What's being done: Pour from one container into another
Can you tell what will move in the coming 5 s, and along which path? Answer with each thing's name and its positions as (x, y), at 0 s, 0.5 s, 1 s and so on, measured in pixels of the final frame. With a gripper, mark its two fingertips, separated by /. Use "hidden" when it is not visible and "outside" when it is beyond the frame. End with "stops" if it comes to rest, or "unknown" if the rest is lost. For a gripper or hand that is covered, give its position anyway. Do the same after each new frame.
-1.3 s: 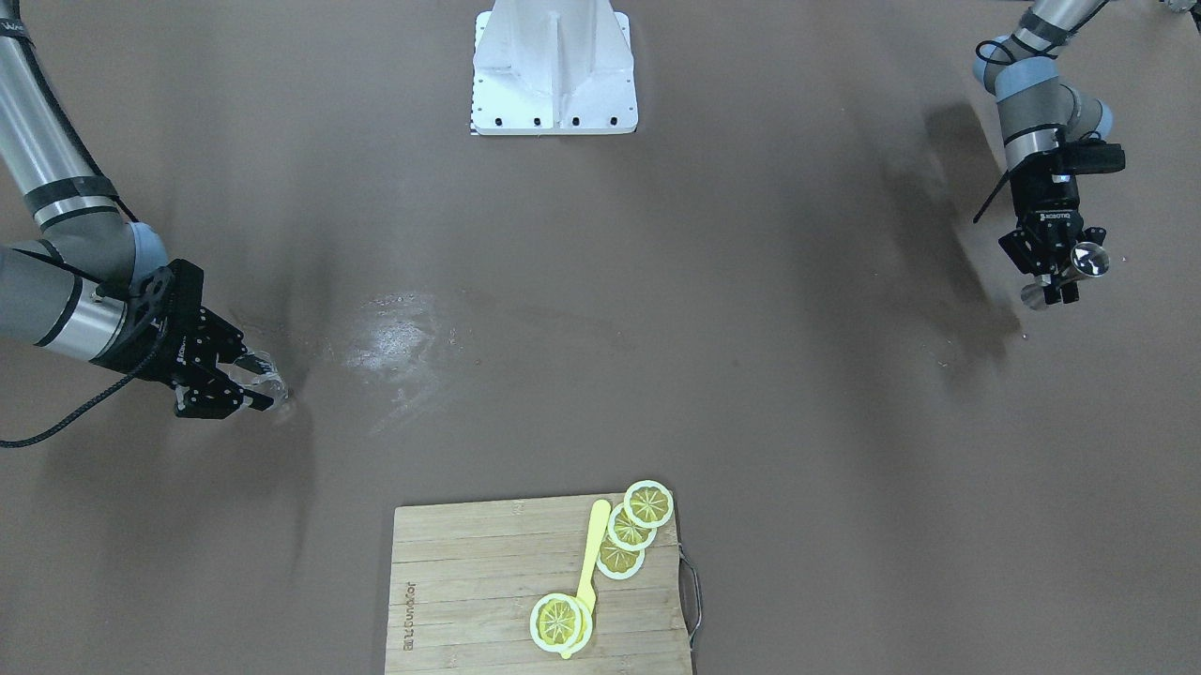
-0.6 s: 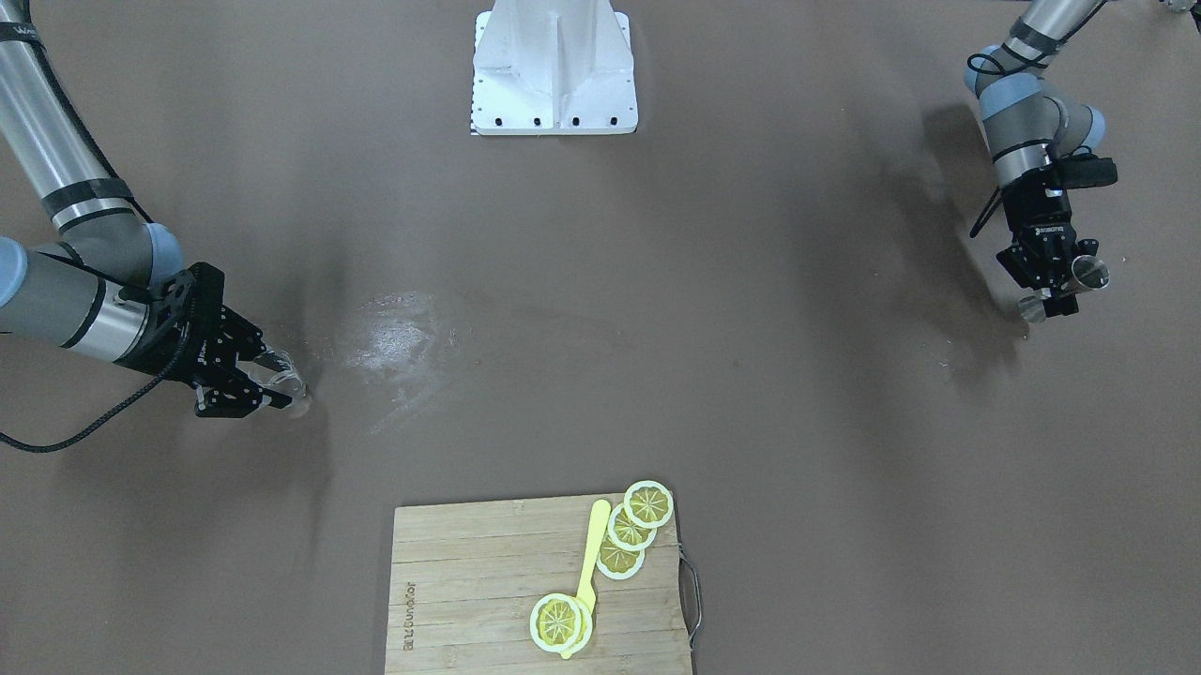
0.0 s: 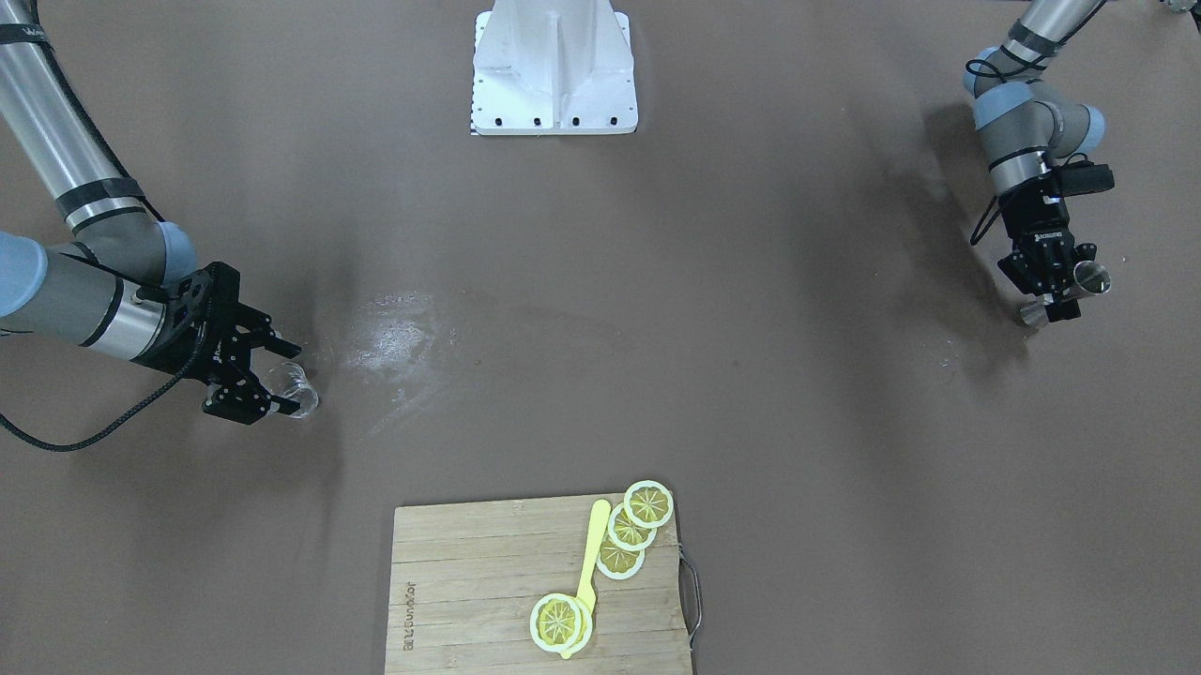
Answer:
robot's left gripper: (1073, 320)/(1061, 322) (1071, 319)/(1057, 321) (1077, 314)/(1043, 319) (1083, 290)/(1024, 298) (1075, 263)/(1013, 270) (1050, 242)/(988, 244) (1000, 222)/(936, 219) (936, 223)/(866, 214) (893, 269)/(821, 254) (939, 317)/(868, 295) (1083, 312)/(1018, 309)
robot's right gripper: (297, 355)/(296, 407) (303, 354)/(302, 408) (303, 361)/(297, 421) (307, 375)/(289, 443) (289, 404)/(245, 475) (135, 485)/(45, 547) outside outside outside outside outside

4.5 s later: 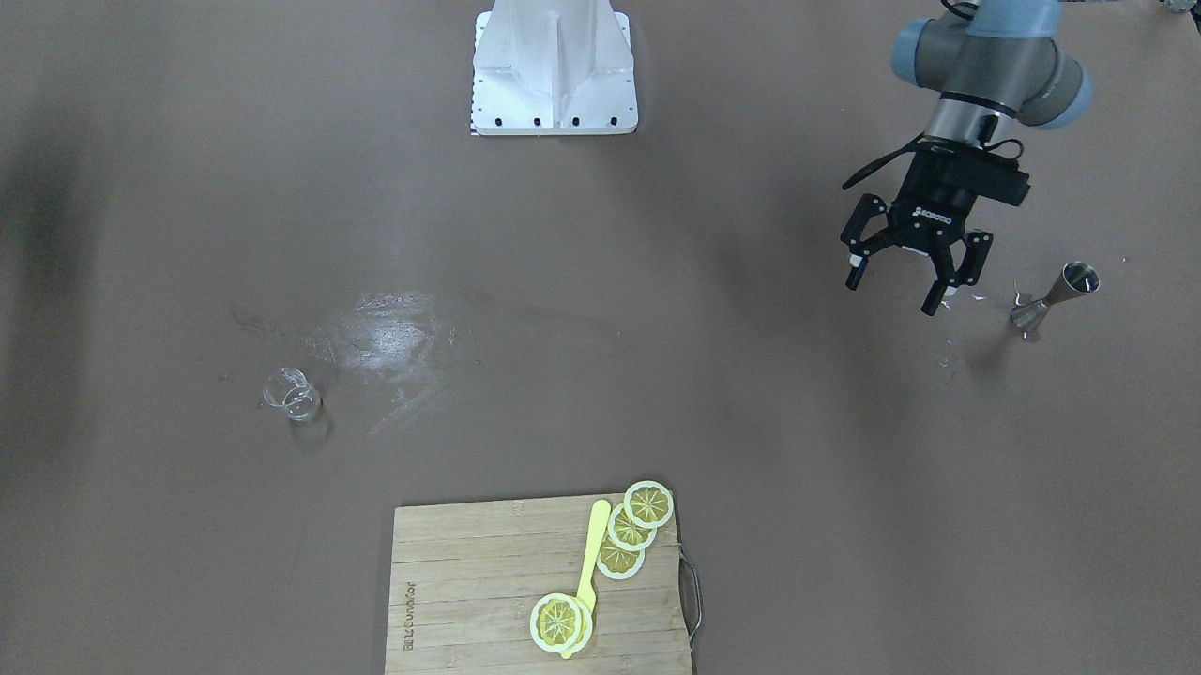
robot's left gripper: (927, 315)/(856, 292) (1071, 315)/(1004, 309) (1177, 285)/(1121, 303) outside outside outside outside stops

